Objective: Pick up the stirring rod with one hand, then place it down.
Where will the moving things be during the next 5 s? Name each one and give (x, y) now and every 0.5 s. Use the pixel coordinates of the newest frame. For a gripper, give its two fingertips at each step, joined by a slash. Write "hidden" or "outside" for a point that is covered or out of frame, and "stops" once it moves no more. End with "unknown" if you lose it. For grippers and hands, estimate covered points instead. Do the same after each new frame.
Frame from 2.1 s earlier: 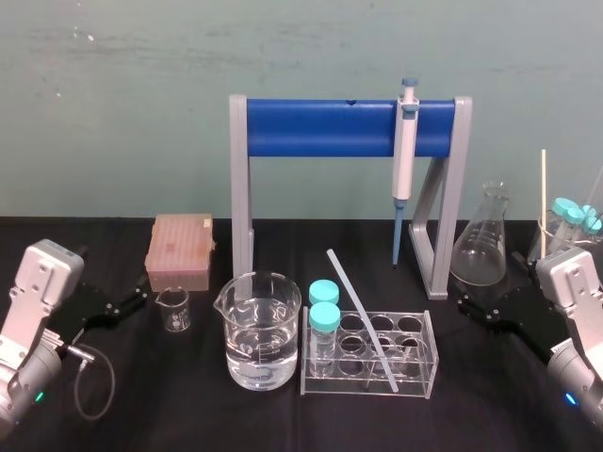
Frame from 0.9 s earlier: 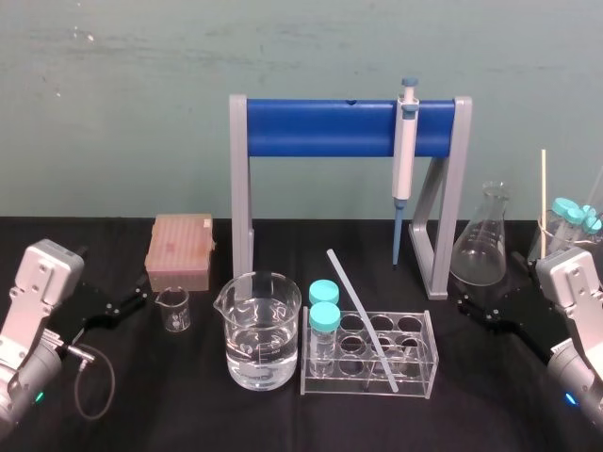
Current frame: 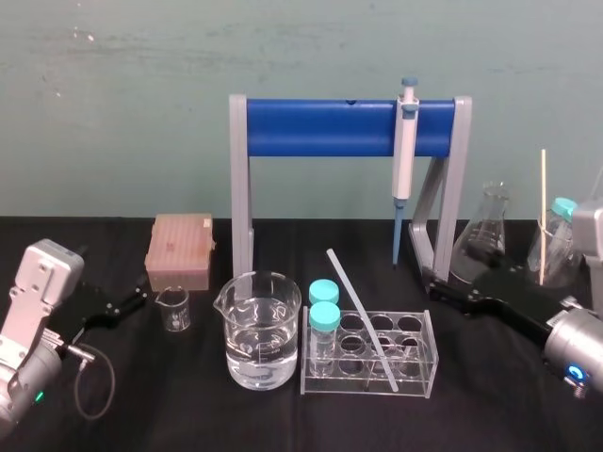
translucent white stirring rod: (363, 320) (363, 320) (363, 320) (363, 320) (363, 320) (363, 320) (363, 320) (365, 315) (371, 287) (403, 250) (447, 202)
robot's right gripper: (419, 269)/(462, 247) (357, 289)/(391, 255) (319, 283)/(352, 250) (307, 290)/(338, 256) (306, 291)/(338, 257) (311, 285)/(333, 261) (321, 277)/(328, 269) (326, 270)/(329, 267) (341, 239)/(345, 236) (385, 183)/(389, 180) (436, 144)/(440, 142)

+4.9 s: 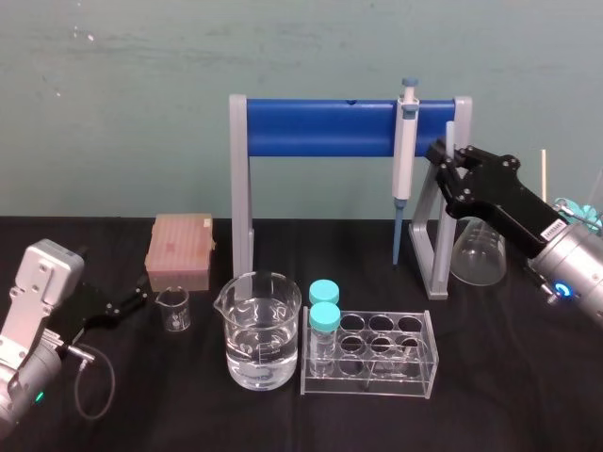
translucent white stirring rod: (445, 201) (456, 205) (455, 208) (455, 210) (454, 212) (454, 212) (452, 211) (447, 212) (427, 225) (402, 255) (390, 275)
robot's right gripper: (430, 144)/(435, 142) (440, 148)/(445, 146) (439, 151)/(444, 149) (439, 154)/(443, 151) (438, 155)/(442, 153) (437, 155)/(441, 153) (436, 154)/(440, 152) (432, 156)/(436, 154) (414, 166)/(418, 163) (377, 200)/(381, 197) (364, 221)/(368, 218)

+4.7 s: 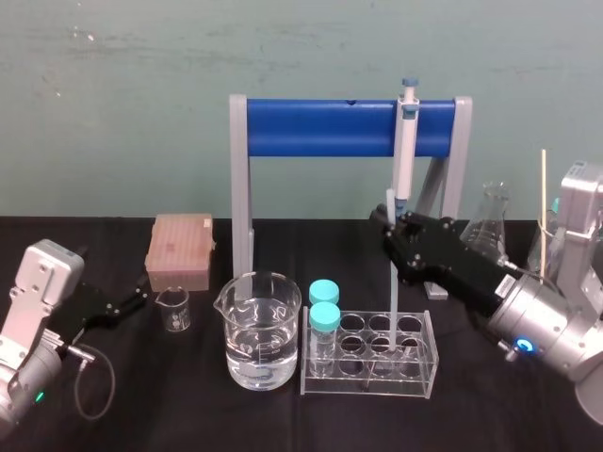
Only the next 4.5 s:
translucent white stirring rod: (393, 269) (388, 279) (383, 289) (379, 299) (374, 304) (370, 309) (367, 315) (365, 321) stops
robot's right gripper: (370, 214)/(373, 211) (364, 216)/(367, 213) (359, 230)/(362, 227) (355, 249)/(359, 246) (351, 258)/(354, 255) (349, 258)/(355, 253) (338, 263)/(361, 245) (332, 272)/(369, 242) (408, 272)/(451, 248) (475, 268)/(527, 254)

